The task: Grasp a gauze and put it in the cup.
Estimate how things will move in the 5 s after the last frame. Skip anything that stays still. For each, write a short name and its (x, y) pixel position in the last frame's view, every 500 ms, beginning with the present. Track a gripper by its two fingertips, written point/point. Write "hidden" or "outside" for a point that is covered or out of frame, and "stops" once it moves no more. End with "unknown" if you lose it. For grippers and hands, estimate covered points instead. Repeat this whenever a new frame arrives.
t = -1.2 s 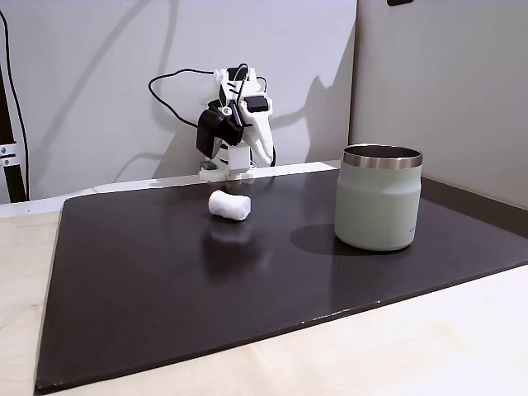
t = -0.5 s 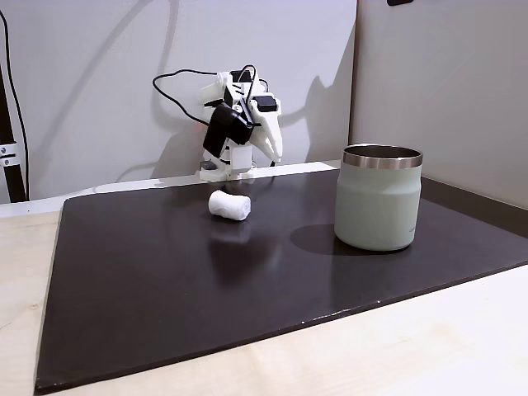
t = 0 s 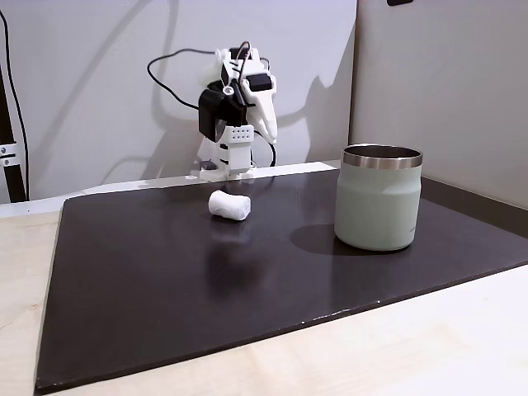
white gauze roll: (229, 205) (229, 205) (229, 205) (229, 205) (232, 204) (235, 200) (259, 165) (295, 109) (319, 86) (338, 101) (357, 115)
white robot gripper: (275, 142)/(271, 144) (249, 143)/(254, 150) (231, 170)/(245, 171) (217, 199)/(236, 193) (219, 211)/(234, 202) (228, 208)/(237, 200) (255, 171)/(258, 166) (296, 115)/(292, 114) (322, 90)/(315, 92) (341, 106)/(332, 107) (360, 123)/(349, 121)

